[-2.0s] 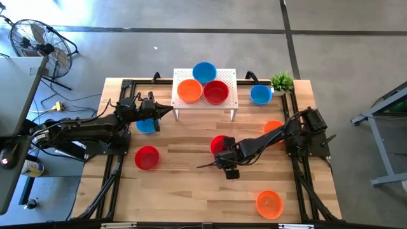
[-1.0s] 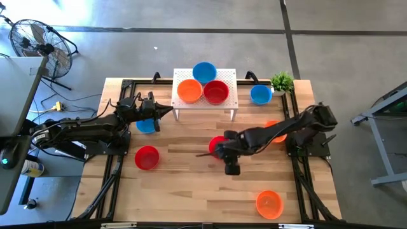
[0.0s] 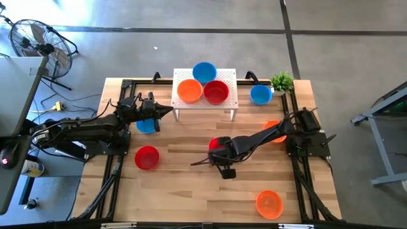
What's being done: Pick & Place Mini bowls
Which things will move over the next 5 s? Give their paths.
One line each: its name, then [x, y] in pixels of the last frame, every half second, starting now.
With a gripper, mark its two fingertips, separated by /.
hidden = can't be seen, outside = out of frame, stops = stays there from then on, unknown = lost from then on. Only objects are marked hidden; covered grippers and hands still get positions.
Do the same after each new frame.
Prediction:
red mini bowl: [219, 148] [210, 126] [215, 92] stops
robot's left gripper: [173, 108]/[173, 108] [173, 108]/[173, 108] [173, 108]/[173, 108] [173, 108]/[173, 108] [173, 108]/[173, 108] [173, 108]/[173, 108] [173, 109]/[173, 109] [173, 108]/[173, 108] [173, 109]/[173, 109] [167, 110]/[167, 110] [156, 115]/[159, 119]
robot's right gripper: [221, 161]/[221, 160] [210, 140]/[210, 140] [218, 96]/[218, 96] [216, 99]/[216, 99] [213, 100]/[214, 98] [216, 98]/[217, 93] [209, 111]/[209, 110] [217, 125]/[217, 125] [225, 128]/[225, 128] stops

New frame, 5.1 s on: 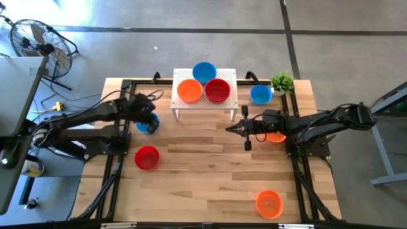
blue mini bowl: [148, 123] [148, 123] [147, 119] [148, 99] [159, 78] [180, 73] [201, 68] [205, 69] stops
robot's left gripper: [156, 117]/[159, 122] [154, 125]/[158, 129] [154, 127]/[155, 127] [154, 109]/[154, 109] [160, 79]/[160, 79] [189, 65]/[189, 65] [203, 77]/[203, 77] stops

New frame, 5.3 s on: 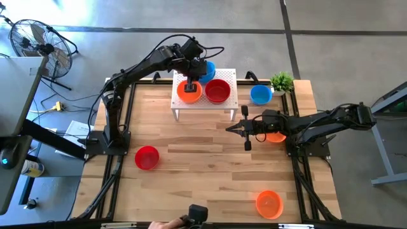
orange mini bowl: [275, 131] [275, 131] [275, 131] [275, 131] [275, 131] [275, 131] [275, 131] [275, 131] [275, 132] [275, 133] [250, 137]
robot's left gripper: [201, 76]/[201, 77] [201, 75]/[201, 76] [202, 76]/[201, 79] [201, 73]/[201, 76] [200, 83]/[200, 83] [175, 89]/[175, 89] [169, 99]/[169, 99] stops
robot's right gripper: [226, 130]/[226, 130] [226, 130]/[226, 130] [226, 130]/[226, 130] [226, 130]/[226, 130] [226, 129]/[226, 129] [227, 127]/[227, 127] [241, 124]/[242, 120] [256, 131]/[261, 125] [263, 142]/[269, 136] [262, 140]/[266, 138] [241, 146]/[241, 146]

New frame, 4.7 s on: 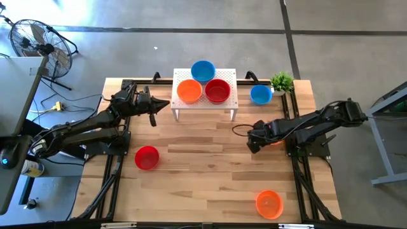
orange mini bowl: [275, 134] [233, 140] [205, 141] [198, 142] [198, 142] [198, 142] [198, 142] [198, 142] [195, 139] [193, 128] [189, 99]
robot's left gripper: [170, 102]/[170, 102] [170, 102]/[170, 102] [170, 102]/[170, 102] [170, 105]/[170, 105] [174, 113]/[174, 113] [181, 130]/[181, 130] [189, 143]/[187, 148] [192, 147]/[190, 153] [191, 148]/[191, 150] [192, 145]/[192, 146] [186, 104]/[186, 104]
robot's right gripper: [261, 140]/[261, 140] [230, 151]/[230, 151] [204, 154]/[204, 154] [208, 149]/[207, 146] [221, 136]/[221, 136] [232, 119]/[232, 119] stops

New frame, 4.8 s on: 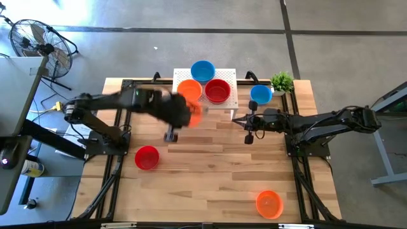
orange mini bowl: [191, 114] [186, 78] [188, 82] [189, 86] stops
robot's left gripper: [187, 126]/[187, 126] [186, 90]/[186, 90] [189, 92]/[189, 92] [188, 95]/[188, 96] [187, 91]/[187, 96] [185, 93]/[185, 94] [185, 92]/[185, 96] [190, 94]/[190, 94] [189, 97]/[189, 98] [171, 102]/[171, 102] [170, 104]/[170, 104]
robot's right gripper: [232, 121]/[232, 121] [232, 120]/[232, 120] [232, 120]/[232, 120] [232, 120]/[232, 120] [232, 120]/[232, 120] [232, 120]/[232, 120] [232, 120]/[232, 120] [232, 120]/[232, 120] [233, 117]/[233, 116] [256, 105]/[259, 104] [270, 100]/[275, 101]

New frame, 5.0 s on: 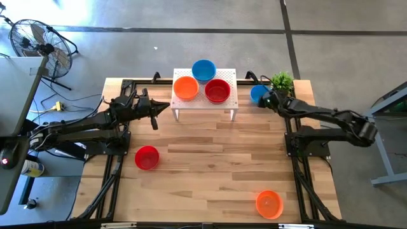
blue mini bowl: [261, 95] [258, 99] [255, 102] [254, 104] [255, 104] [256, 102] [254, 93] [225, 70] [206, 60] [205, 65] [205, 67]
robot's right gripper: [270, 100]/[275, 101] [266, 100]/[269, 100] [263, 101]/[264, 101] [250, 105]/[254, 101] [248, 112]/[251, 108] [251, 112]/[251, 112] [251, 101]/[251, 101] [219, 69]/[219, 68] [204, 74]/[204, 74] [205, 77]/[206, 77] [205, 78]/[205, 75]

